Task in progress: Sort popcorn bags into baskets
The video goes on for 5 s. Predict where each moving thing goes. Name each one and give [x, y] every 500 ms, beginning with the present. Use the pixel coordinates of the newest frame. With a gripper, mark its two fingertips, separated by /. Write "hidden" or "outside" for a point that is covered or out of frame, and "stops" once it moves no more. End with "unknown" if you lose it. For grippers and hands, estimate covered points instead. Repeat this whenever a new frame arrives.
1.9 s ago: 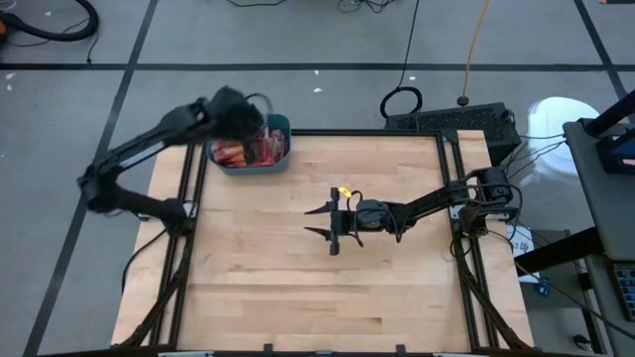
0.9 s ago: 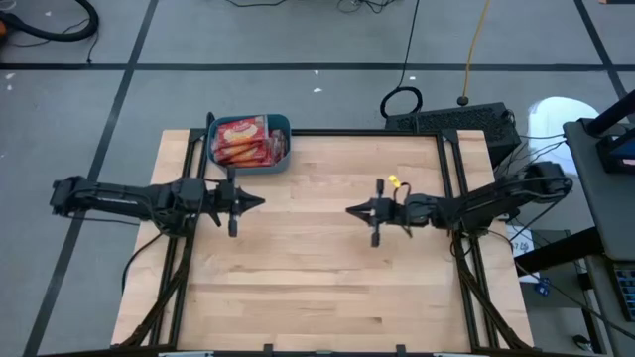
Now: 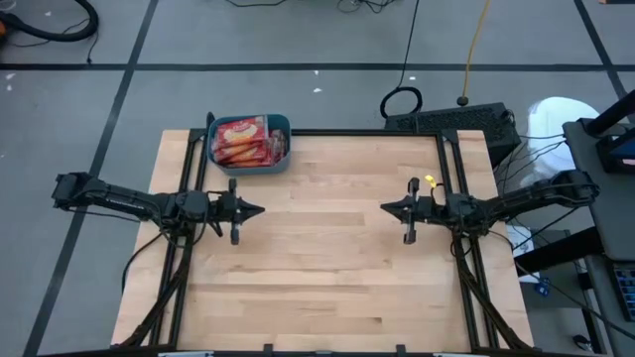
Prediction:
robot's left gripper: [265, 209]/[265, 210] [260, 215]/[260, 215] [255, 216]/[255, 216] [252, 214]/[252, 215] [247, 208]/[247, 208] [249, 205]/[249, 206] [249, 207]/[249, 208] [249, 207]/[249, 208] [249, 211]/[249, 211] [249, 206]/[249, 207] [248, 216]/[248, 216]
robot's right gripper: [381, 208]/[381, 208] [381, 209]/[381, 209] [381, 209]/[381, 209] [385, 208]/[385, 208] [393, 208]/[393, 208] [396, 207]/[396, 207] [398, 207]/[398, 207] [399, 217]/[399, 217] stops

